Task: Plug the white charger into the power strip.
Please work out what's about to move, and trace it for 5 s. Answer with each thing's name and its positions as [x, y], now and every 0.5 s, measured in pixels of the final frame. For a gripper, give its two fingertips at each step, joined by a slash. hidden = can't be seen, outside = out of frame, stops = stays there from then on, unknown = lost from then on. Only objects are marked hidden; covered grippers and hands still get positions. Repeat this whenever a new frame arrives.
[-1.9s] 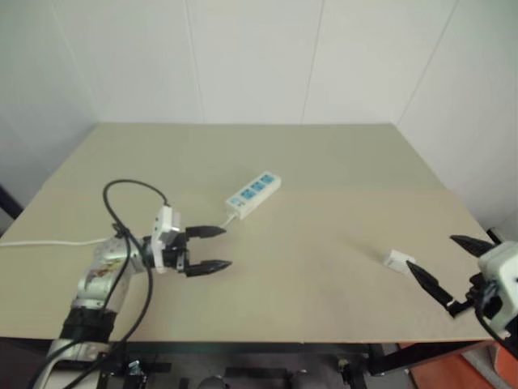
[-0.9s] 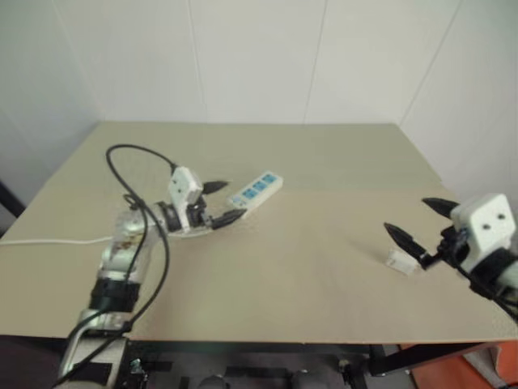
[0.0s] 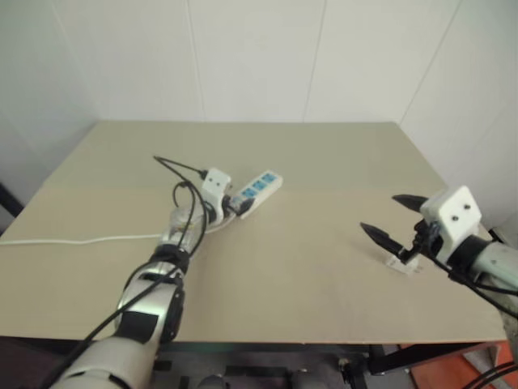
white power strip with blue sockets: [255, 194] [256, 194] [259, 194] [264, 197] [282, 227] [286, 240] stops
left gripper: [233, 186]/[255, 199] [233, 199]/[251, 215] [237, 200]/[255, 215] [242, 203]/[258, 218] [253, 225]/[263, 247] [250, 229]/[256, 256] [256, 226]/[261, 255] [262, 229]/[268, 257] [268, 231]/[275, 258] [267, 232]/[273, 259] [262, 234]/[270, 261]
right gripper: [392, 197]/[359, 223] [398, 197]/[365, 223] [403, 199]/[369, 226] [411, 203]/[375, 230] [409, 201]/[373, 227] [405, 206]/[371, 231] [403, 209]/[370, 235] [404, 212]/[372, 240] [405, 216]/[374, 246] [403, 217]/[373, 248] [398, 216]/[369, 247]

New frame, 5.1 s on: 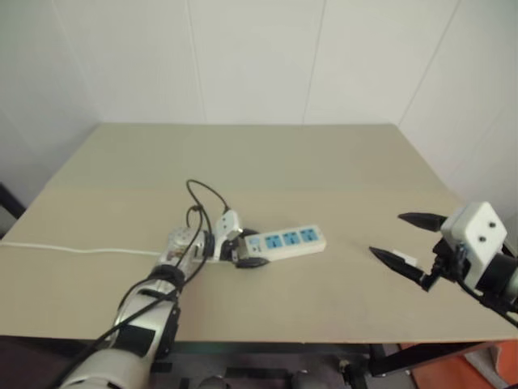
white power strip with blue sockets: [287, 243] [289, 247] [293, 261] [295, 270] stops
white charger: [402, 263] [402, 263] [402, 263] [402, 263] [402, 263] [402, 263] [402, 263] [405, 265] [406, 267] [359, 221] [321, 228]
left gripper: [261, 234]/[270, 262] [264, 237]/[272, 264] [266, 247]/[272, 275] [266, 253]/[272, 283] [269, 252]/[274, 283] [269, 252]/[274, 283] [269, 254]/[274, 284] [269, 255]/[274, 285] [269, 255]/[274, 286] [273, 254]/[278, 284] [273, 252]/[278, 283]
right gripper: [397, 216]/[368, 247] [397, 212]/[369, 243] [397, 207]/[372, 240] [399, 218]/[383, 250] [401, 233]/[393, 263] [388, 248]/[383, 276] [395, 247]/[387, 273] [393, 252]/[386, 273] [392, 256]/[386, 272] [347, 209]/[338, 221] [311, 216]/[303, 227]

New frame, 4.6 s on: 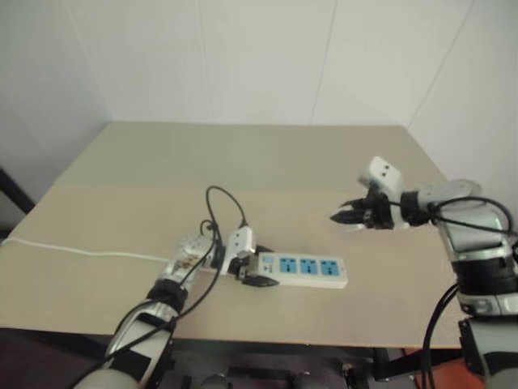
white power strip with blue sockets: [301, 271] [298, 270] [296, 270] [296, 271] [293, 275] stops
white charger: [349, 220] [314, 230] [283, 241] [273, 249] [275, 250] [277, 255] [282, 259] stops
left gripper: [274, 252]/[280, 283] [272, 252]/[278, 283] [270, 252]/[276, 283] [268, 254]/[274, 285] [266, 256]/[272, 287] [266, 258]/[272, 289] [267, 260]/[272, 291] [264, 260]/[270, 292] [263, 261]/[268, 293] [265, 261]/[270, 295] [254, 258]/[258, 293]
right gripper: [339, 206]/[329, 218] [305, 218]/[297, 230] [274, 231]/[269, 242] [265, 239]/[260, 251] [268, 239]/[262, 251] [269, 244]/[264, 256] [275, 248]/[270, 262] [272, 250]/[267, 265] [273, 251]/[267, 271] [276, 252]/[270, 282] [290, 247]/[286, 283]

